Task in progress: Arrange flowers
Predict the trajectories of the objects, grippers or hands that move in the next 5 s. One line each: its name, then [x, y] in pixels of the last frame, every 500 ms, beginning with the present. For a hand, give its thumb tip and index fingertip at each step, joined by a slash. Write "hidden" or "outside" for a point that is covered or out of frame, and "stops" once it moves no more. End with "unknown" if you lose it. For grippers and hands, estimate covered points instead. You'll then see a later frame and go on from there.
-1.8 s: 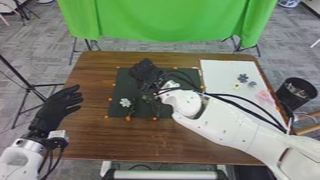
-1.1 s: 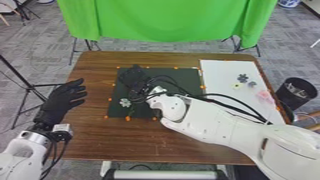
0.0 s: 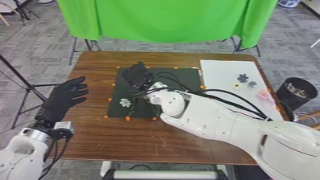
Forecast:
large pink flower: [265, 96] [265, 96] [265, 96] [265, 96] hidden [265, 96] [265, 96] [265, 96] [265, 95] [207, 64] [187, 73]
left robot hand: [86, 99]/[89, 91] [87, 99]/[90, 91] [86, 99]/[89, 91] [82, 105]/[83, 98] [81, 110]/[82, 102] stops
right robot hand: [133, 88]/[126, 80] [133, 88]/[126, 80] [131, 85]/[123, 75] [138, 68]/[133, 51] [203, 71]/[209, 52] [246, 91]/[256, 73] [255, 97]/[262, 82] [261, 98]/[266, 90] [261, 98]/[263, 93] [210, 72]/[209, 64] [190, 79]/[188, 71]

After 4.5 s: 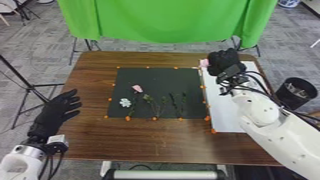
large pink flower: [207, 64] [187, 73] [168, 82] [148, 91] [149, 90] [150, 89] [150, 89] [154, 91] [156, 91] stops
right robot hand: [210, 72]/[209, 64] [190, 79]/[188, 71] [170, 86]/[166, 78] [150, 93]/[145, 85] [150, 92]/[146, 85] [153, 90]/[148, 83] [153, 90]/[148, 82] [152, 91]/[147, 81] [152, 92]/[146, 80] [185, 86]/[186, 74] [219, 80]/[225, 67]

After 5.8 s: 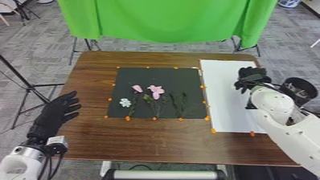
cream daisy flower: [237, 86] hidden hidden [181, 80] [171, 86] [163, 91] [161, 95] [159, 102] stops
right robot hand: [236, 89]/[239, 78] [234, 93]/[235, 84] [208, 89]/[208, 80] [183, 85]/[181, 76] [174, 91]/[171, 82] [166, 95]/[163, 86] [166, 96]/[162, 84] [179, 92]/[177, 78] [210, 78]/[214, 62] [241, 82]/[249, 68] [248, 89]/[249, 83]

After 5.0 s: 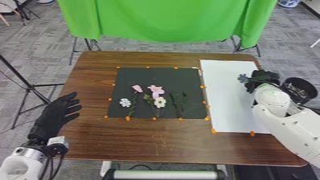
right robot hand: [248, 89]/[249, 83] [221, 87]/[221, 80] [195, 85]/[192, 76] [178, 84]/[175, 75] [178, 86]/[175, 77] [178, 88]/[175, 79] [179, 88]/[175, 78] [179, 88]/[175, 78] [179, 87]/[176, 76] [181, 82]/[178, 71] [225, 73]/[230, 56]

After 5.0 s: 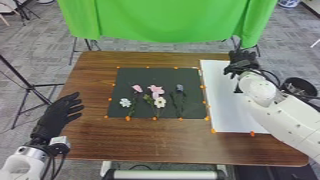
blue-gray daisy flower: hidden [242, 78] [242, 82] [226, 83] [201, 94] [190, 100] stops
left robot hand: [82, 114]/[84, 107] [82, 114]/[84, 107] [82, 114]/[84, 107] [82, 114]/[84, 107] [83, 114]/[85, 107] [83, 114]/[86, 107] [83, 114]/[85, 106] [82, 114]/[85, 106] [80, 110]/[81, 102] [74, 102]/[71, 91] [84, 103]/[83, 93]
right robot hand: [225, 73]/[230, 56] [239, 84]/[243, 71] [239, 86]/[241, 78] [224, 84]/[225, 76] [201, 94]/[200, 85] [190, 99]/[188, 89] [192, 97]/[189, 85] [197, 94]/[191, 80] [210, 91]/[205, 76] [234, 86]/[236, 75] [230, 92]/[232, 82]

